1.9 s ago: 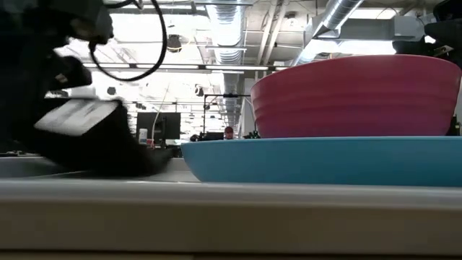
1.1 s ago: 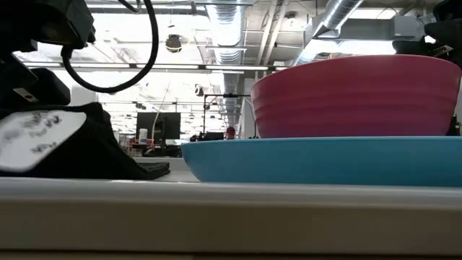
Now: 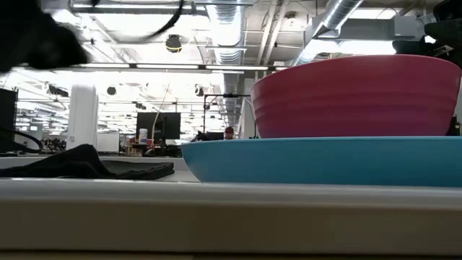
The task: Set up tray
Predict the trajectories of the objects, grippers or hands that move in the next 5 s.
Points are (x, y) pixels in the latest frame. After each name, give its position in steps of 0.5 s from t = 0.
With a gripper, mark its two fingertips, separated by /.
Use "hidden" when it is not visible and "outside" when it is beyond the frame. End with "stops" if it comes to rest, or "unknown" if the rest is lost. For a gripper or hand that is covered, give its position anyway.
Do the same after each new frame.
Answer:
robot's left gripper: (4, 70)/outside (199, 84)/(207, 78) (189, 148)/(198, 146) (178, 153)/(188, 151) (172, 157)/(181, 156) (171, 167)/(180, 167) (172, 167)/(173, 167) (173, 167)/(173, 167) (177, 128)/(177, 128) (160, 89)/(160, 89) (92, 95)/(92, 95)

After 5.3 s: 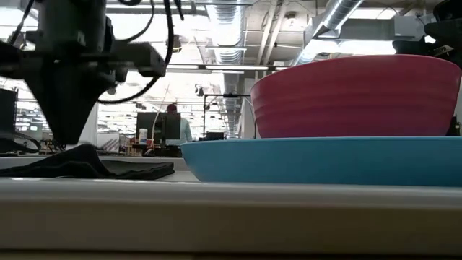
purple metallic fork: (64, 148) (65, 166) (67, 166) stops
robot's left gripper: (69, 142)/(69, 142) (59, 168)/(59, 168) (56, 172)/(64, 172) (69, 146)/(81, 146) (172, 97)/(181, 96) (204, 112)/(209, 111) (202, 147)/(212, 145) (201, 160)/(212, 158) (204, 163)/(215, 161) (204, 170)/(215, 169) (206, 170)/(212, 169)

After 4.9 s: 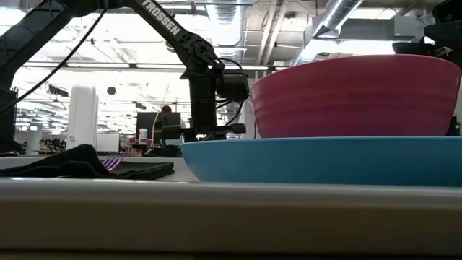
teal-handled spoon: hidden hidden hidden (172, 103) (112, 95) (76, 114) (76, 156) (77, 168) stops
robot's left gripper: (205, 170)/(214, 169) (204, 169)/(209, 168) (194, 139)/(198, 139) (188, 93)/(193, 91) (82, 66)/(91, 65) (86, 135)/(94, 134) (90, 155)/(98, 154) (81, 182)/(92, 180) (65, 184)/(96, 179) (76, 140)/(104, 134) (211, 99)/(225, 89)

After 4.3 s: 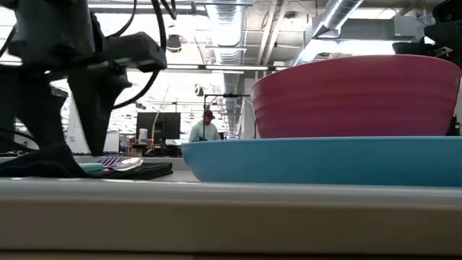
robot's left gripper: (65, 163)/(95, 158) (164, 98)/(184, 87) (219, 105)/(227, 97) (255, 91)/(263, 84) (232, 107)/(230, 107) (240, 119)/(234, 120) (248, 146)/(241, 148) (258, 149)/(252, 151) (256, 146)/(250, 150) (265, 109)/(266, 112) (272, 46)/(276, 40)

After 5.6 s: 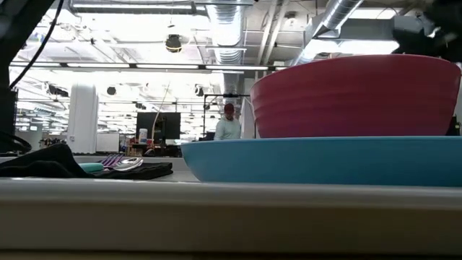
robot's left gripper: outside outside outside outside outside outside outside (112, 4)/outside (108, 37)/(103, 27) (109, 9)/outside (112, 18)/(103, 8)
robot's right gripper: (424, 15)/(394, 34) outside/(380, 18) (392, 4)/(374, 24) (375, 1)/(364, 20) (354, 7)/(349, 26) (309, 4)/(311, 21) outside/(236, 9) outside/(221, 10) (217, 4)/(222, 16) (204, 41)/(210, 49) (219, 78)/(226, 82)

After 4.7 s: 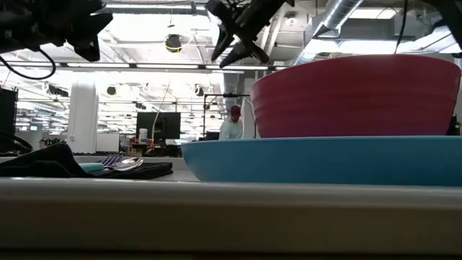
robot's left gripper: (111, 13)/(101, 3) (112, 20)/(103, 11) (110, 22)/(100, 13) (109, 50)/(98, 40) stops
robot's right gripper: (211, 58)/(218, 64) (224, 91)/(231, 95) (228, 112)/(236, 115) (231, 115)/(239, 117) (234, 126)/(242, 128) (243, 155)/(251, 155) (234, 154)/(247, 154) (240, 161)/(251, 160) (246, 171)/(255, 170) (248, 171)/(250, 171) (230, 153)/(233, 154)

